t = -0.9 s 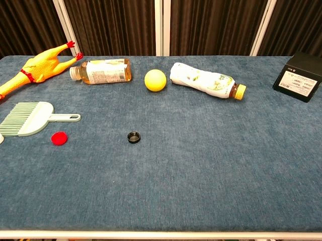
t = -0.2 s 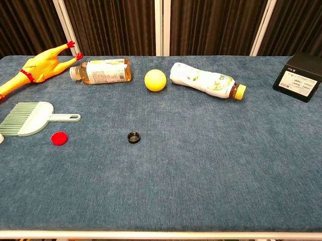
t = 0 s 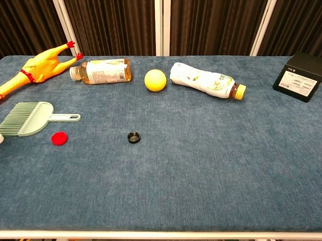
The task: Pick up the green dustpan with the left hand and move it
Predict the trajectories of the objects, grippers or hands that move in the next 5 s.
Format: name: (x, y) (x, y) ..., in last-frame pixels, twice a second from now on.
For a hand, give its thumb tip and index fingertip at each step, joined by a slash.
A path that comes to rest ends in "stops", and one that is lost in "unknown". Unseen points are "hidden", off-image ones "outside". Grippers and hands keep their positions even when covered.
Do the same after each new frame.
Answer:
green dustpan brush: (33, 118) (33, 118) (33, 118) (33, 118) (33, 118) (33, 119) (29, 105) (13, 82) (2, 83) (5, 107) (28, 124)
white bottle cap: (1, 139) (1, 139) (1, 139) (1, 139) (1, 139) (1, 139) (1, 139) (1, 139) (1, 139) (4, 139) (27, 138)
left robot hand: outside (50, 112)/(65, 88) (58, 125)/(68, 107) (57, 124)/(68, 110) (57, 124)/(66, 113) (55, 124)/(63, 114) (51, 101)/(57, 90) outside outside outside (42, 114)/(46, 104)

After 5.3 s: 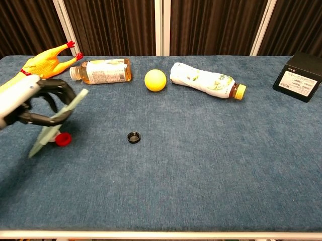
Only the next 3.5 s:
green dustpan brush: (54, 125) (102, 127) (115, 111) (111, 131) (119, 127) (114, 115) (54, 104) (52, 127)
red bottle cap: (63, 139) (92, 151) (109, 152) (109, 152) (111, 153) (119, 152) stops
white bottle cap: (53, 136) (99, 138) (116, 140) (116, 140) (117, 140) (122, 140) stops
left robot hand: (71, 112)/(74, 102) (121, 115)/(124, 105) (132, 97)/(135, 86) (128, 115)/(131, 104) (139, 117)/(141, 104) (135, 107)/(138, 93) (77, 102)/(85, 84) (68, 130)/(87, 89)

